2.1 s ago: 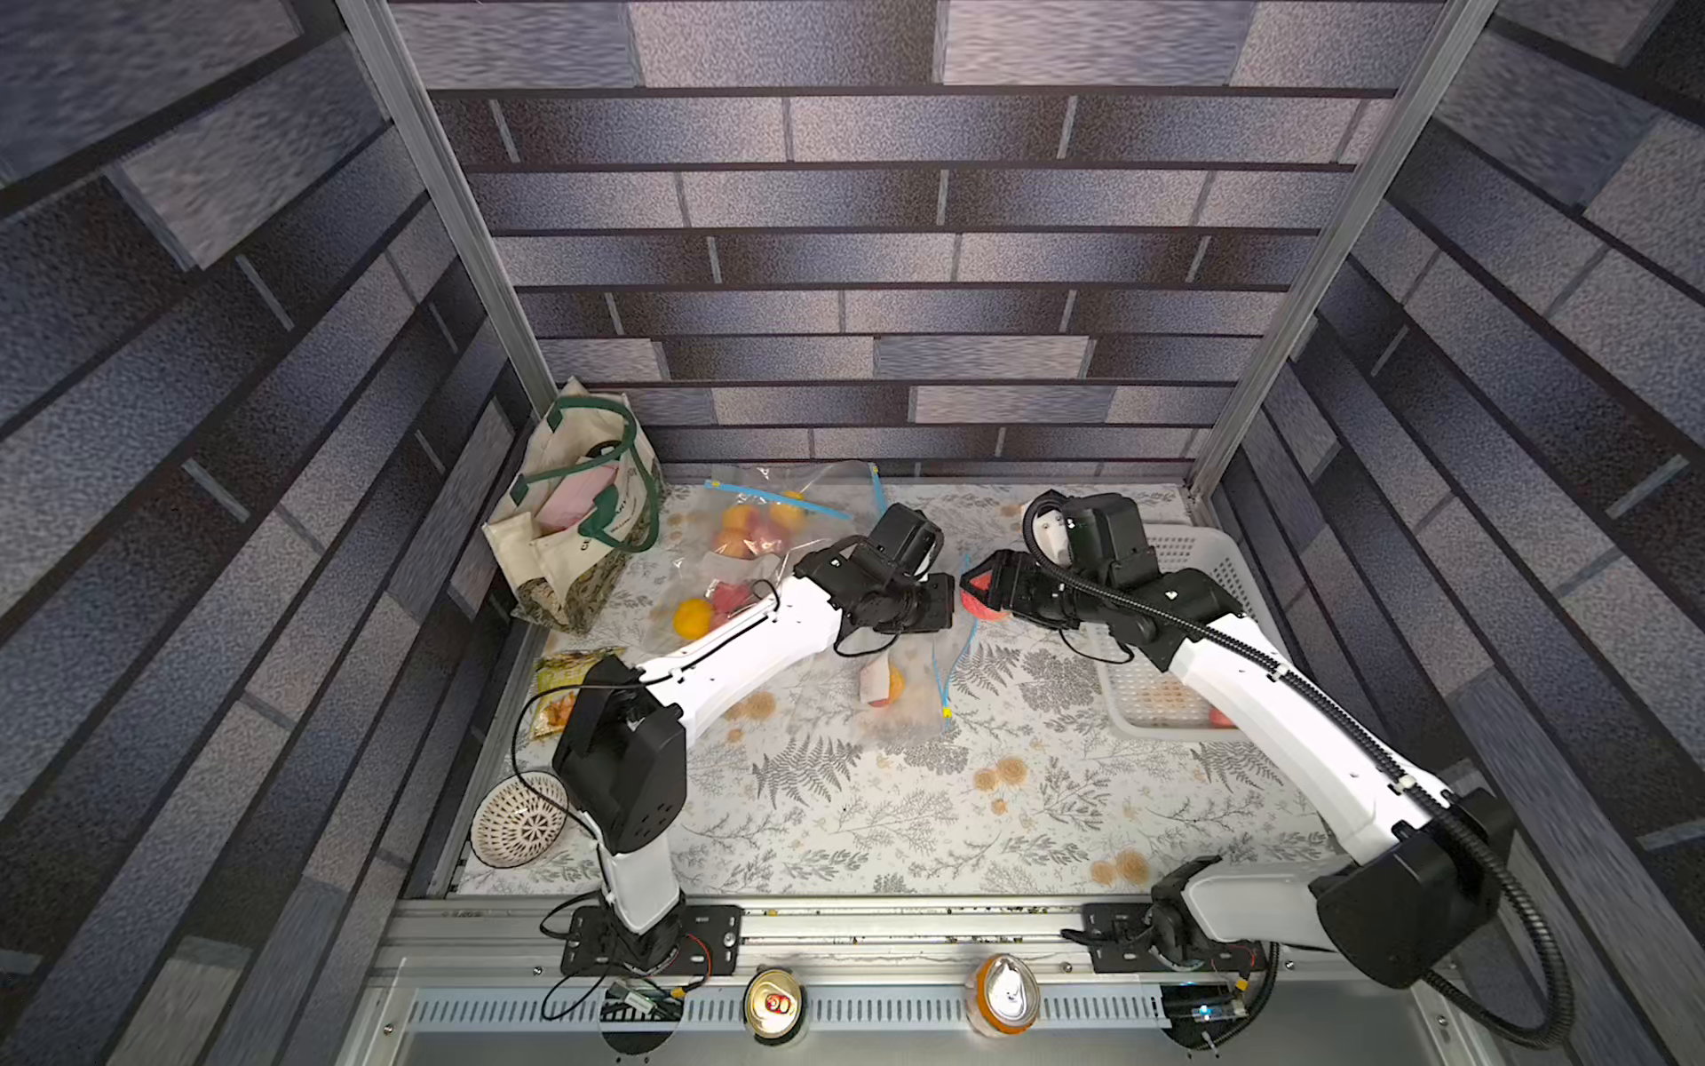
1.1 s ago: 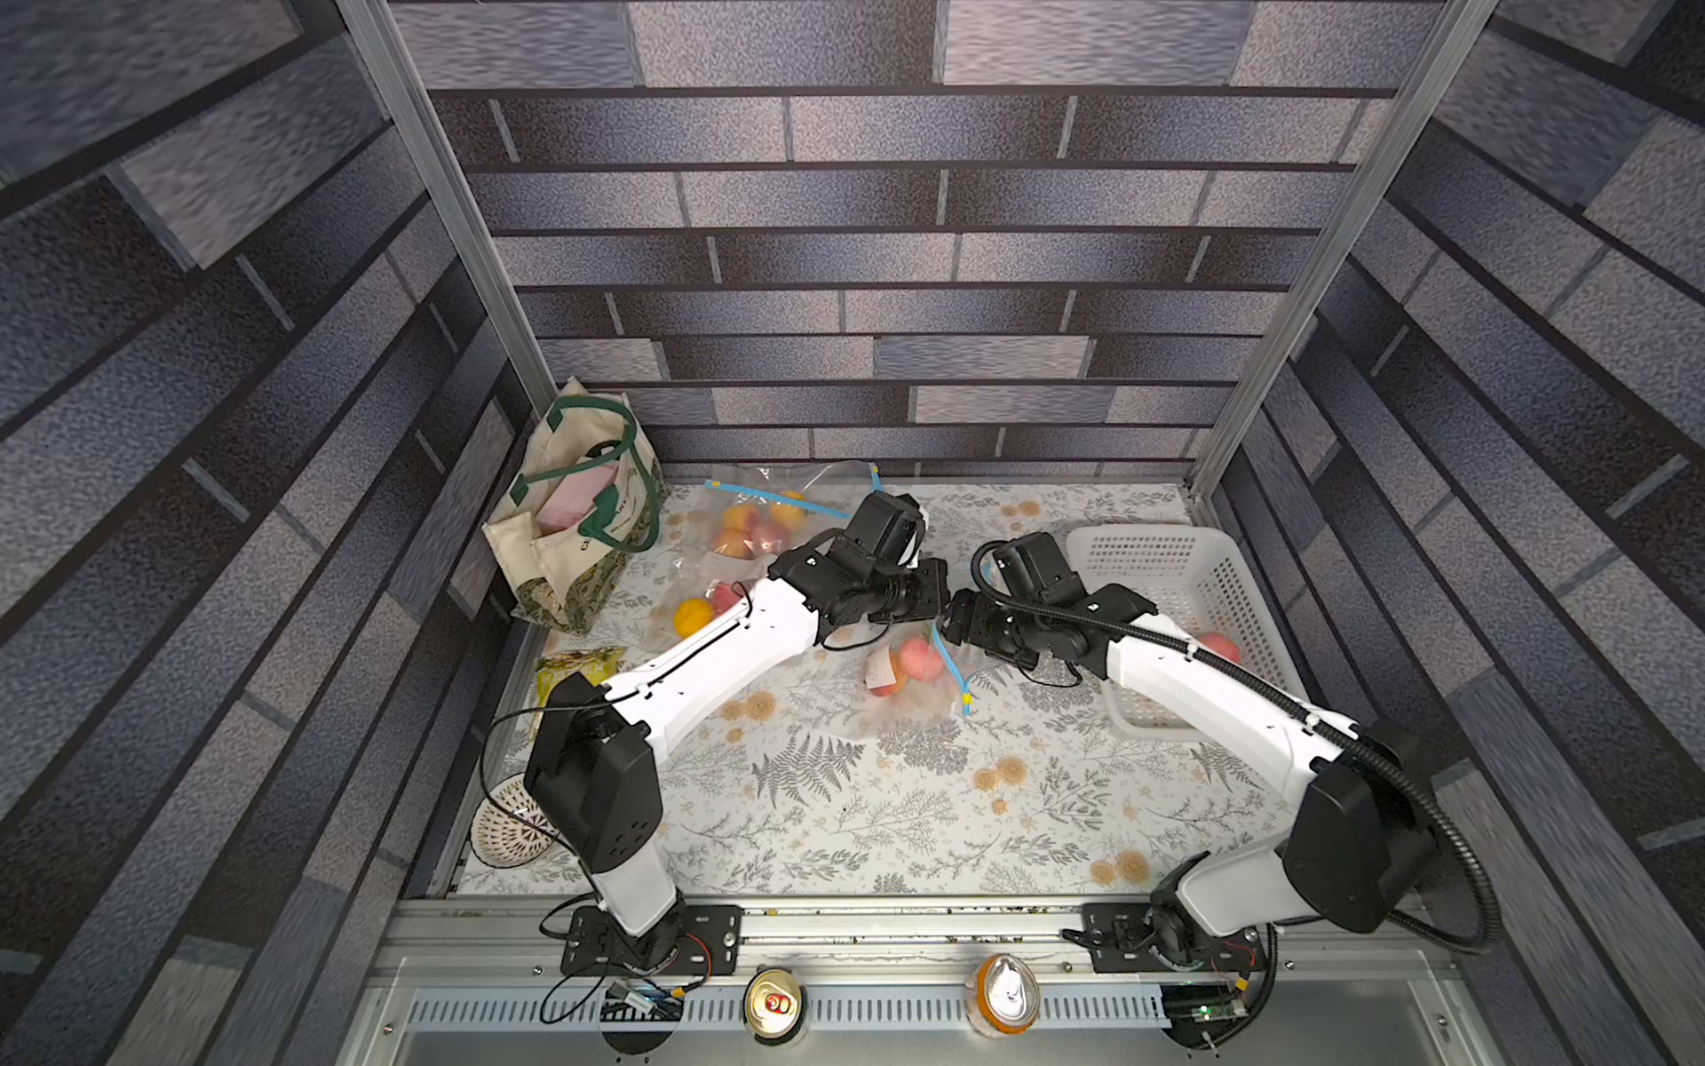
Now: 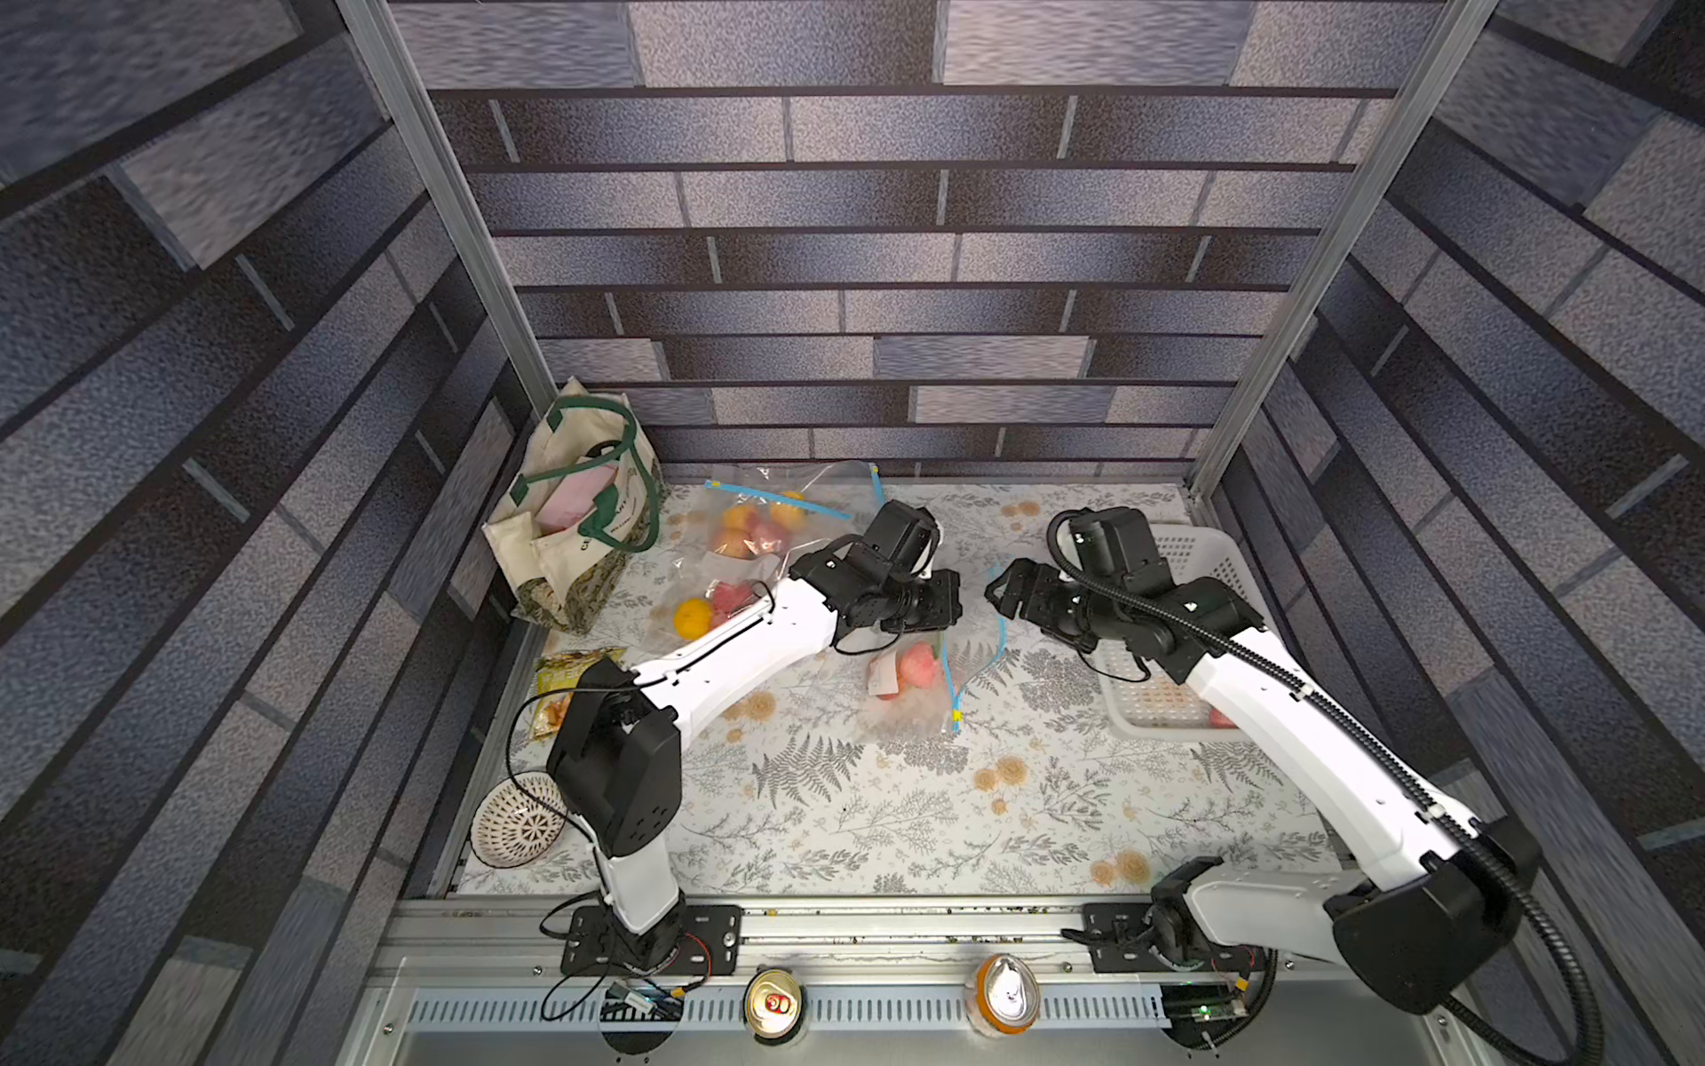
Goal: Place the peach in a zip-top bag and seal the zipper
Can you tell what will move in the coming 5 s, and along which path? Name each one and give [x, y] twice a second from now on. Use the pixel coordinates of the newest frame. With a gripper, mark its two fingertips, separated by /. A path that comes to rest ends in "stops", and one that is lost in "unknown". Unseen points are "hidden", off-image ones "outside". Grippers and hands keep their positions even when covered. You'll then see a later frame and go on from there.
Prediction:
pink peach with green leaf: hidden hidden [1207, 658] [1204, 660] [1202, 661] [1202, 661] [1202, 660] [1135, 626] [1034, 596] [977, 649] [965, 655]
robot's right gripper: [989, 590]/[1038, 614] [1157, 584]/[1221, 616] [1178, 634]/[1244, 660] [1177, 638]/[1242, 664] [1176, 649]/[1232, 674] [1183, 641]/[1237, 664] [1189, 647]/[1233, 663] [1151, 593]/[1192, 610] [1011, 595]/[1041, 610] [964, 632]/[996, 651] [971, 608]/[1016, 625]

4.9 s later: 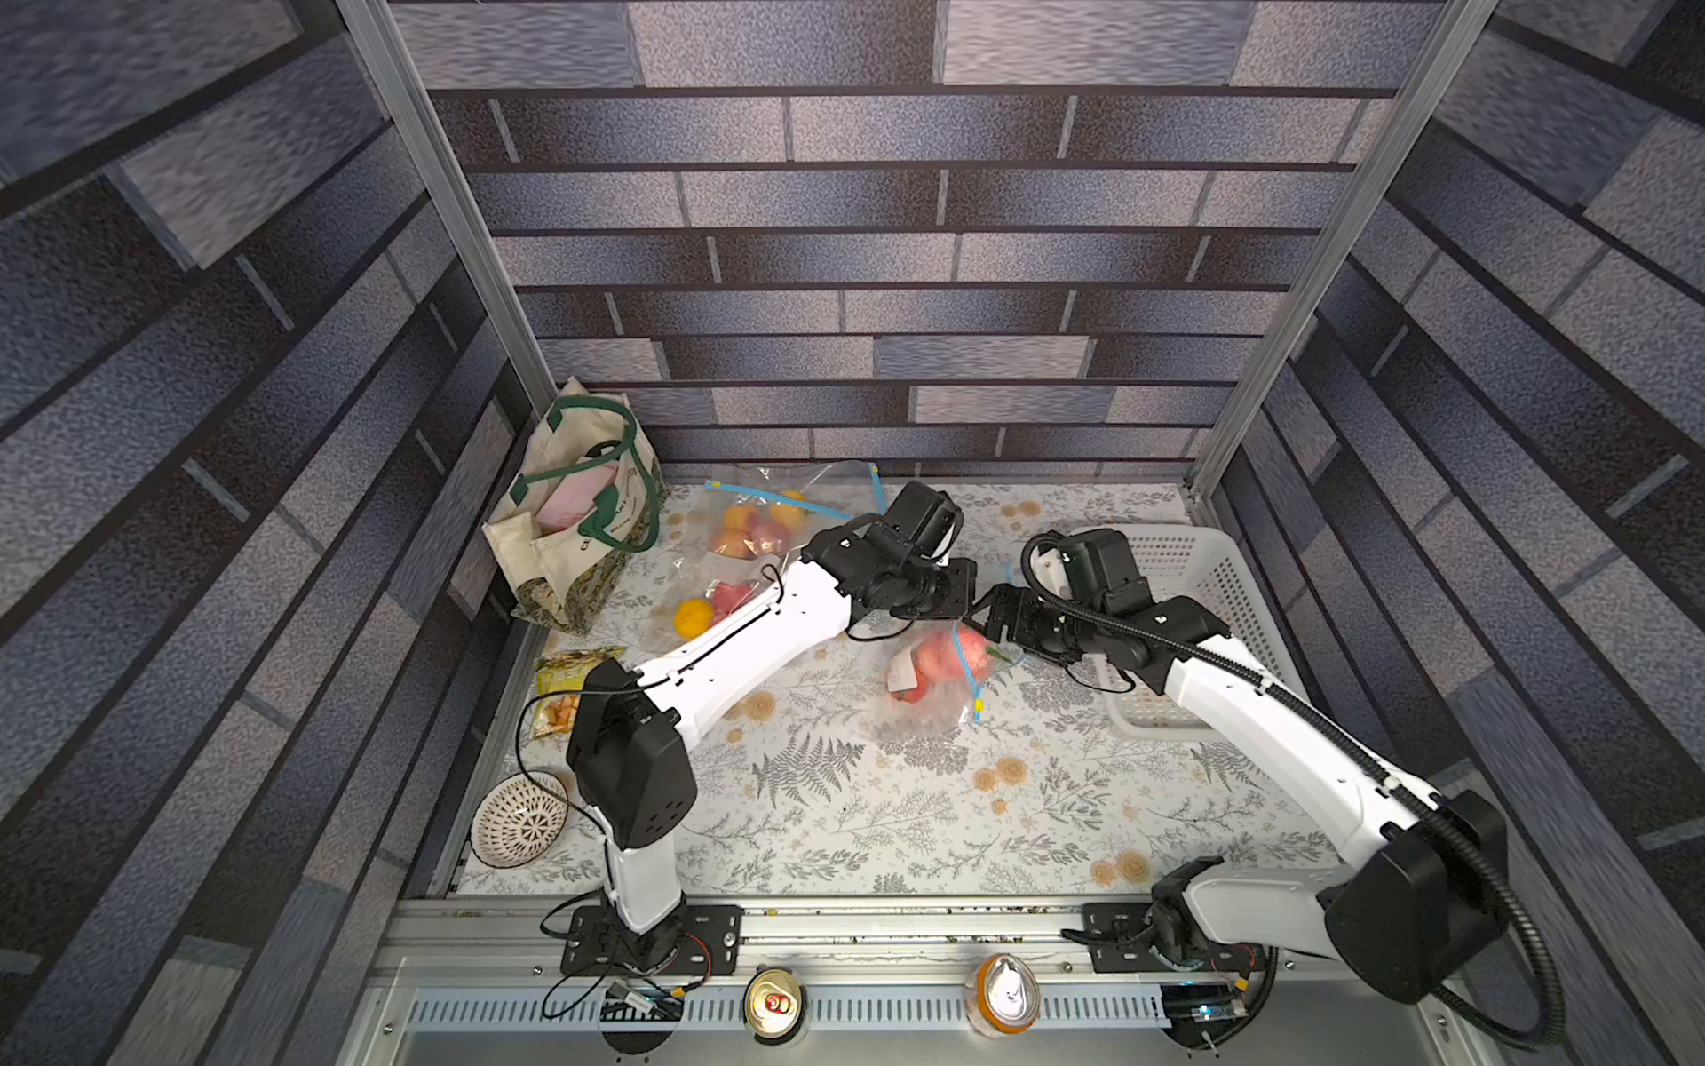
pink peach: hidden [1236, 712] [1236, 712] [1230, 706] [1219, 697] [1214, 690] [1211, 677] [1207, 661] [1203, 651] [1195, 637] [1139, 597]
robot's left gripper: [971, 604]/[972, 604] [970, 623]/[971, 623] [975, 637]/[976, 637] [977, 632]/[978, 632] [1004, 637]/[1005, 637] [998, 638]/[999, 639] [1004, 629]/[1005, 629] [1001, 629]/[1002, 629] [1000, 628]/[1001, 628] stops
robot's right gripper: [965, 617]/[1008, 635] [1107, 582]/[1161, 616] [1196, 663]/[1263, 698] [1195, 695]/[1260, 726] [1190, 694]/[1242, 719] [1191, 690]/[1233, 711] [1200, 664]/[1244, 685] [1190, 665]/[1242, 689] [1184, 632]/[1239, 659] [1187, 634]/[1230, 655] [1110, 560]/[1150, 580]

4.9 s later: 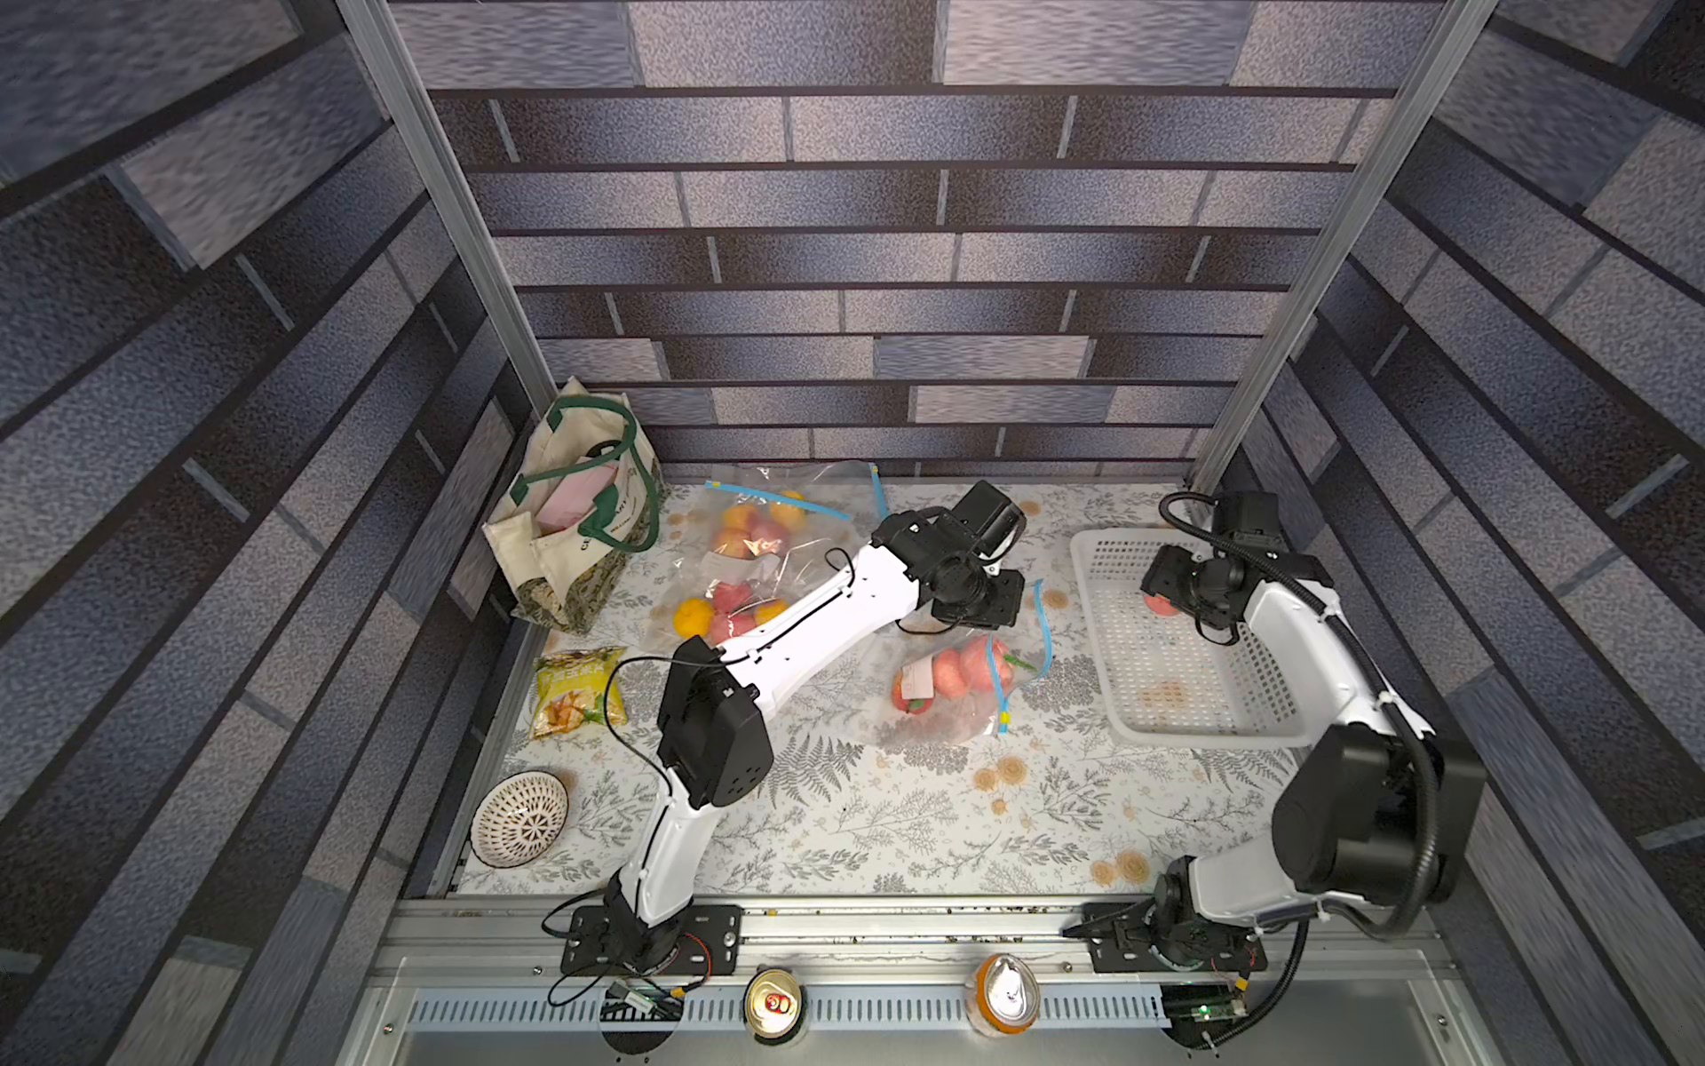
clear zip-top bag with blue zipper: [967, 677] [948, 672] [939, 665] [930, 658] [934, 658] [941, 656] [962, 646] [987, 634] [996, 626] [983, 622] [962, 616]
pink peach: [946, 674] [927, 674] [912, 666] [898, 658] [900, 658] [907, 656] [928, 653] [952, 649] [962, 648] [954, 644] [929, 650]
pink peach with green leaf: [983, 664] [964, 664] [948, 660] [932, 656] [935, 656] [941, 653] [956, 649] [971, 644] [978, 642] [972, 637] [954, 637]
pink peach: [1167, 597] [1026, 597] [1002, 624] [978, 650] [978, 650] [976, 655] [979, 648] [984, 638] [986, 634] [984, 632] [966, 633]
orange-red peach: [914, 690] [892, 690] [880, 678] [869, 666] [873, 668] [880, 667] [907, 663] [938, 660] [951, 658] hidden hidden
robot's left gripper: [1003, 617]/[1004, 617] [978, 616]/[979, 616] [977, 593]/[978, 593] [965, 594]/[966, 594] [968, 595]/[969, 595] [960, 587]/[989, 588] [926, 596]/[957, 616] [955, 690]/[971, 711] [973, 693]/[981, 703] [970, 679]/[970, 680] [928, 639]/[928, 640]
robot's right gripper: [1146, 578]/[1188, 600] [1009, 584]/[1044, 598] [958, 619]/[995, 634] [982, 583]/[1029, 594] [1005, 616]/[1032, 622] [1012, 619]/[1013, 619] [1042, 582]/[1042, 583] [1055, 578]/[1056, 579] [1055, 580]/[1056, 581] [1051, 590]/[1052, 591] [1025, 557]/[1057, 562]

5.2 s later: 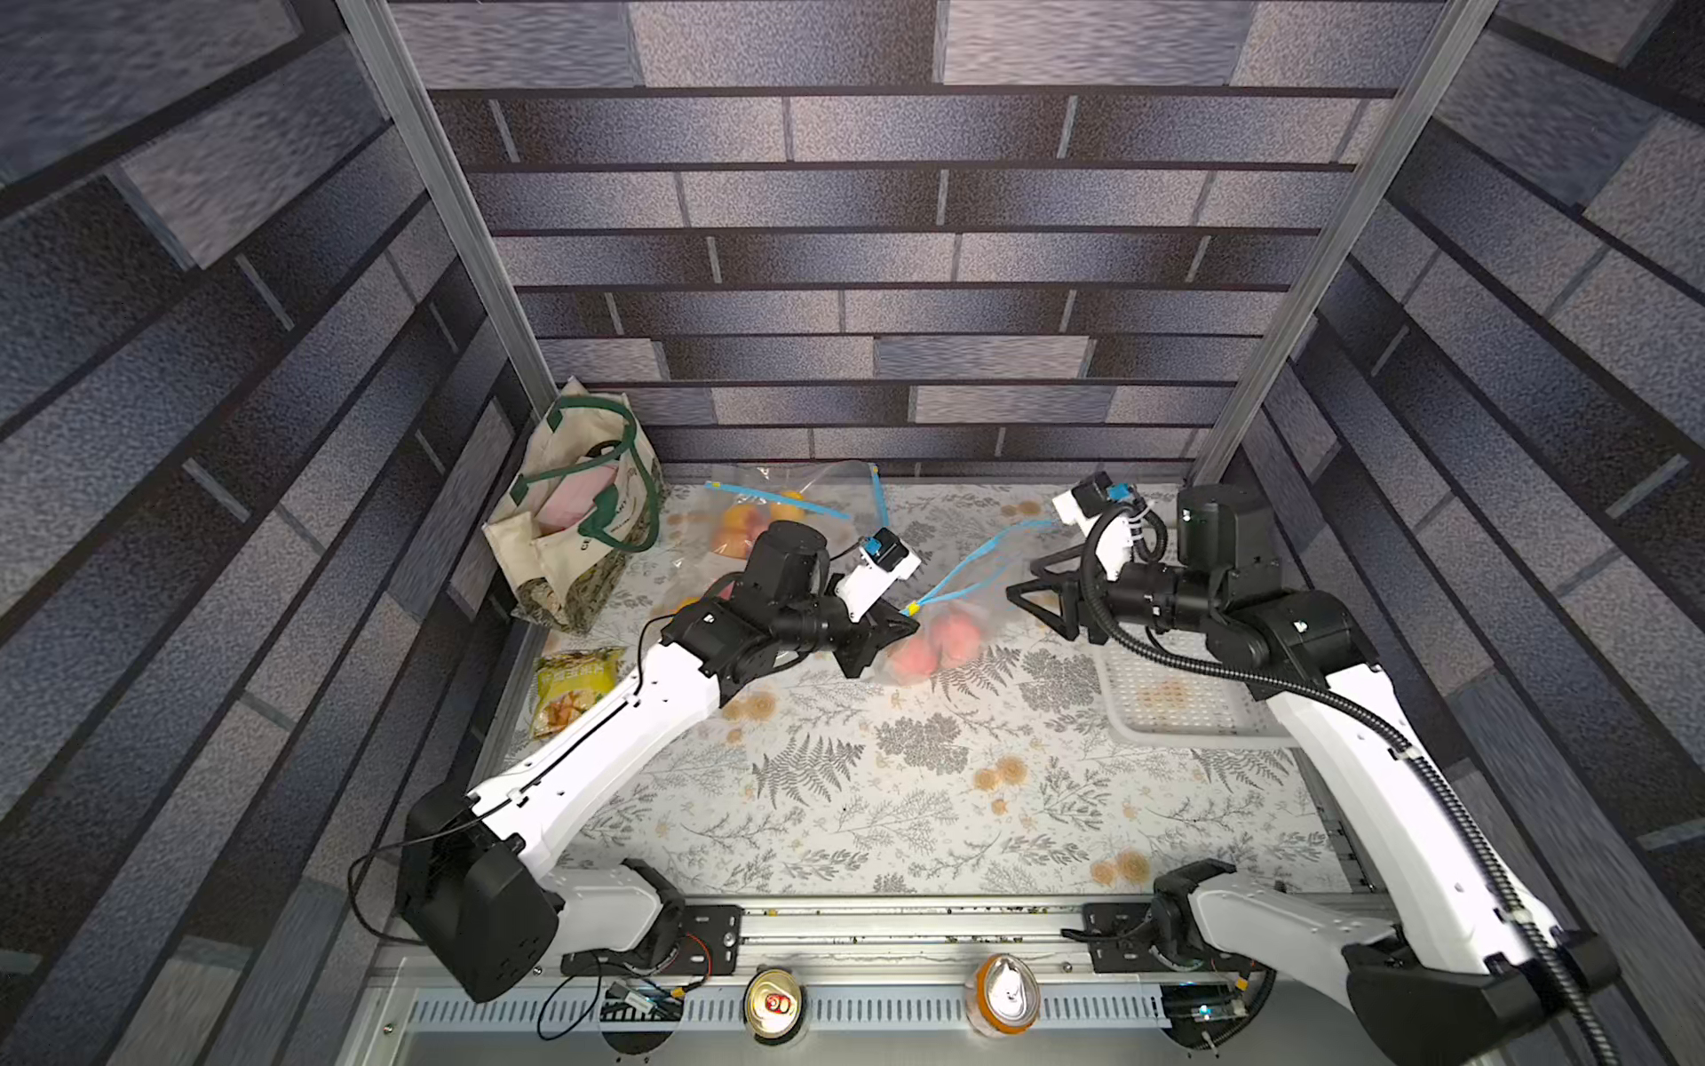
clear zip-top bag with blue zipper: [951, 613] [938, 645] stops
pink peach: [914, 656] [916, 677] [919, 682] [919, 682] [912, 682] [910, 681] [906, 680] [902, 680] [898, 680] [891, 678] [882, 674]
pink peach with green leaf: [943, 640] [946, 656] [948, 661] [948, 661] [946, 661] [944, 661] [942, 662] [939, 665] stops
pink peach: [954, 634] [954, 653] [956, 658] [959, 658] [957, 658] [955, 657] [952, 659] [947, 666] [943, 671] [936, 675] [924, 677]
robot's left gripper: [918, 629]/[918, 630] [921, 635]/[921, 636] [916, 636]/[917, 637] [908, 635]/[909, 636] [905, 634]/[906, 635] [903, 634]/[903, 635] [898, 634]/[898, 635] [893, 635]/[893, 635] [885, 630]/[885, 631] [860, 622]/[860, 623] [850, 613]/[850, 614]
robot's right gripper: [1008, 591]/[1030, 569] [954, 630]/[951, 589] [919, 636]/[911, 605] [912, 630]/[908, 613] [907, 623]/[904, 600] [904, 629]/[900, 603] [895, 629]/[893, 617] [897, 621]/[896, 616] [911, 615]/[910, 610] [974, 609]/[974, 605] [1031, 609]/[1032, 605]

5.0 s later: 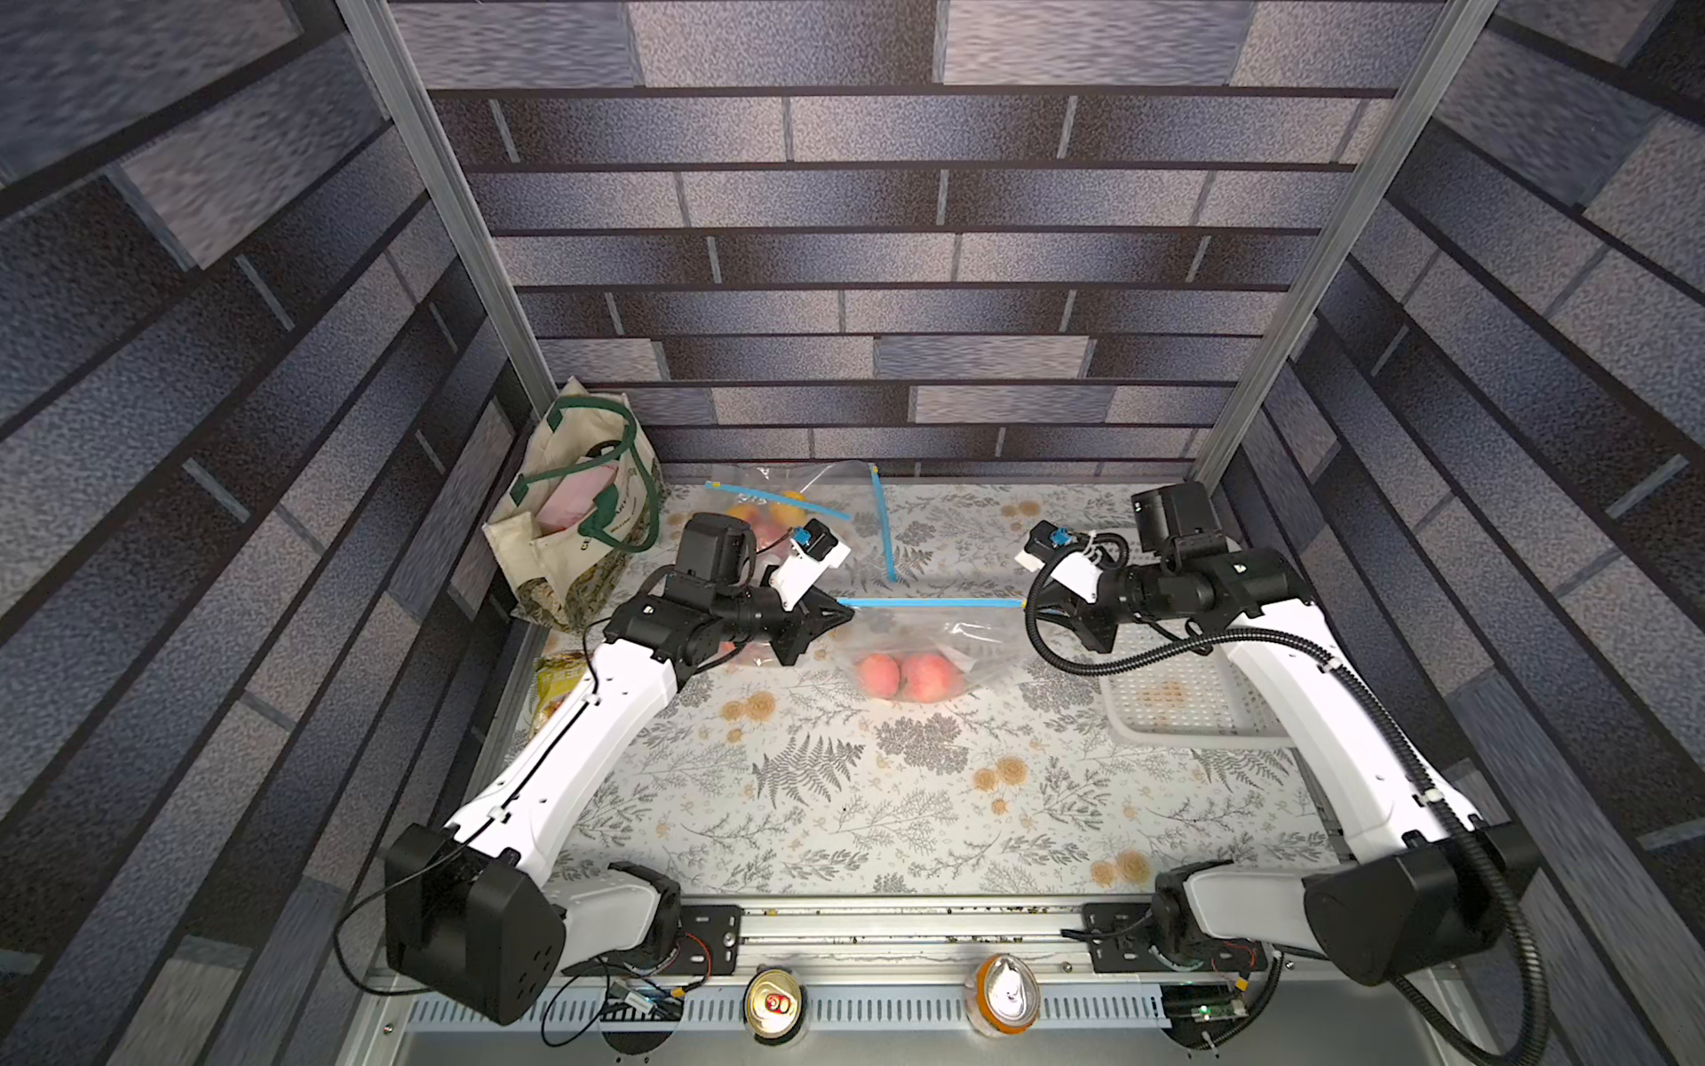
clear zip-top bag with blue zipper: [927, 653] [932, 650] [952, 642] [977, 634] [986, 647] [989, 647] [986, 613] [949, 585] [927, 661] [919, 602] [904, 564]
pink peach: [882, 674] [885, 674] [894, 671] [928, 669] [952, 683] [956, 680] [954, 640] [939, 628] [906, 717] [919, 653] [888, 616]
pink peach with green leaf: [935, 674] [938, 672] [946, 670] [970, 665] [984, 673] [984, 671] [974, 625] [971, 594] [980, 685] [962, 602] [943, 578]
pink peach: [924, 677] [927, 672] [937, 670] [969, 665] [989, 673] [992, 671] [980, 624] [953, 591] [935, 682] [927, 610] [903, 579]
orange-red peach: hidden hidden hidden hidden hidden hidden hidden [963, 633] [956, 720] [962, 637] [932, 611]
robot's left gripper: [850, 613]/[850, 614] [851, 615]/[851, 615] [883, 599]/[884, 600] [945, 617]/[945, 617] [980, 647]/[981, 648] [981, 653]/[982, 655] [954, 633]/[969, 661] [813, 551]/[843, 558] [764, 556]/[797, 561] stops
robot's right gripper: [1031, 609]/[1032, 605] [1047, 605]/[1050, 598] [1048, 557]/[1078, 543] [1065, 545]/[1082, 585] [1034, 578]/[1052, 621] [1035, 602]/[1038, 607] [1034, 539]/[1035, 539] [886, 544]/[887, 544] [939, 555]/[940, 554] [892, 507]/[893, 506] [883, 471]/[889, 468]

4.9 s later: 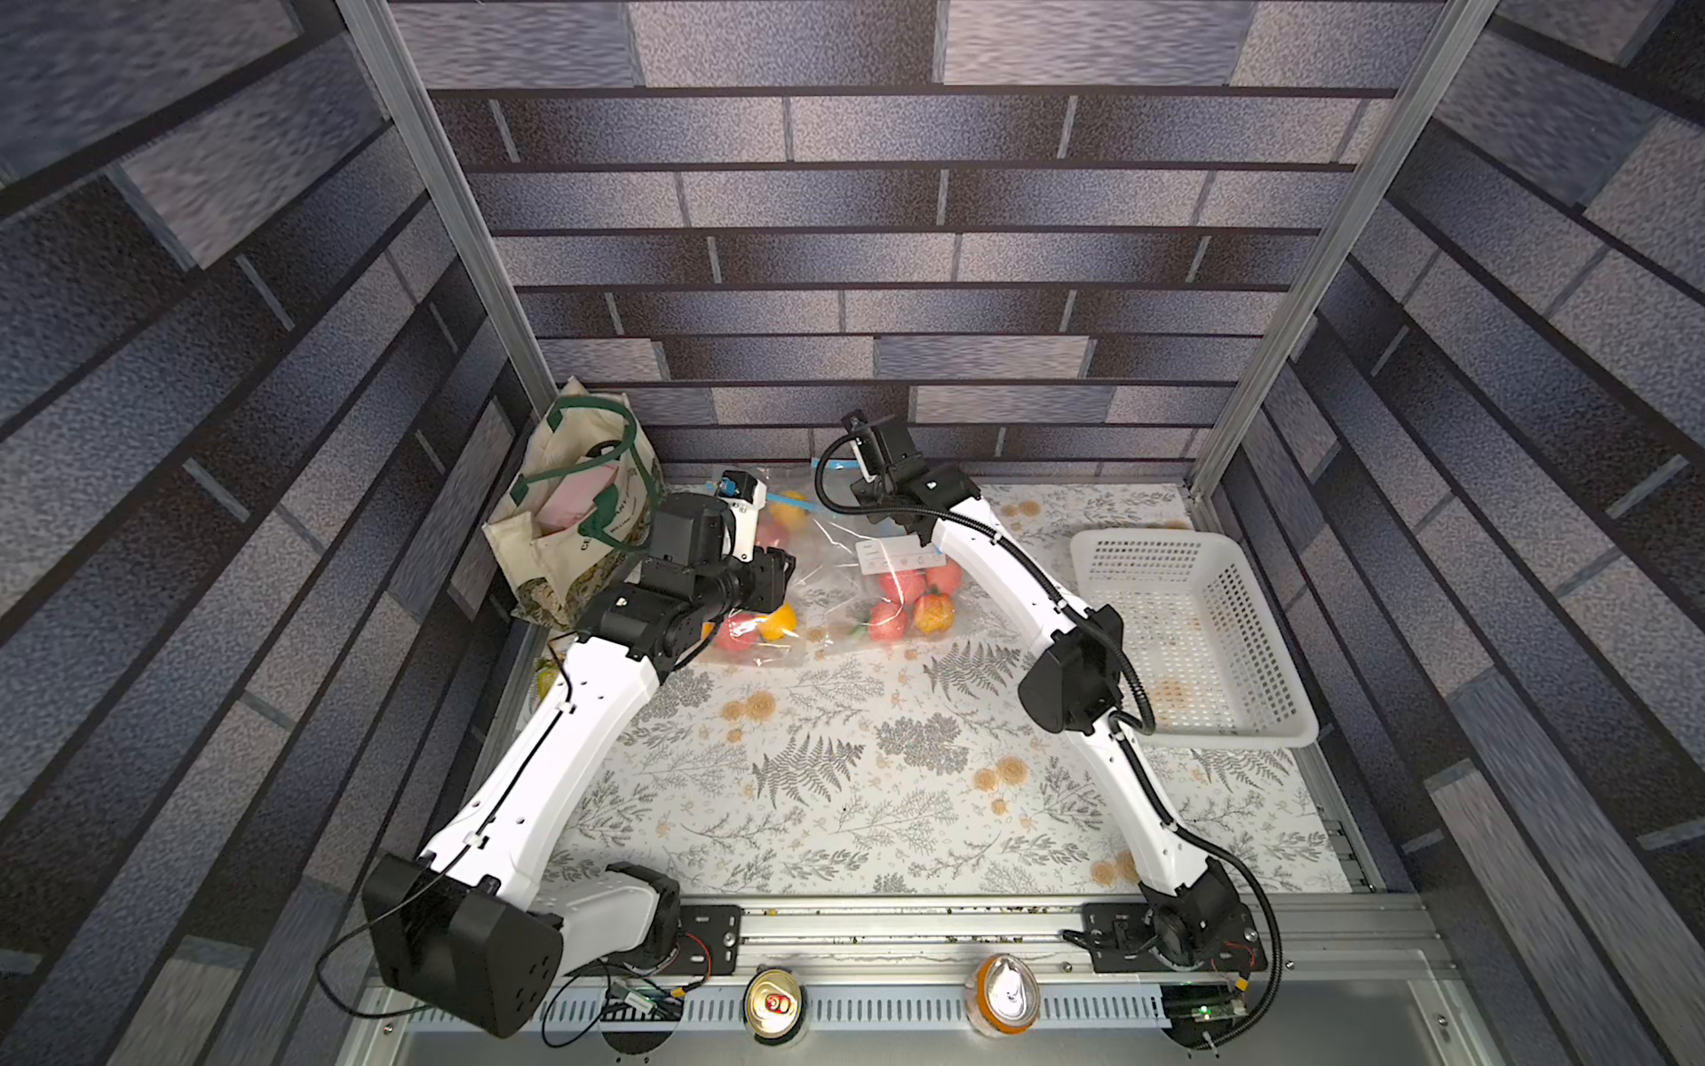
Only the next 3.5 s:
robot's left gripper: [762, 560]/[795, 564] [752, 562]/[789, 565] [717, 559]/[786, 561] [624, 600]/[690, 585] [649, 635]/[711, 628] stops
robot's right gripper: [886, 475]/[887, 474] [868, 469]/[894, 460] [987, 480]/[1054, 479] [1104, 589]/[1175, 599] [1123, 623]/[1192, 637] [1096, 625]/[1158, 634] [1086, 617]/[1149, 623] [1084, 618]/[1147, 623]

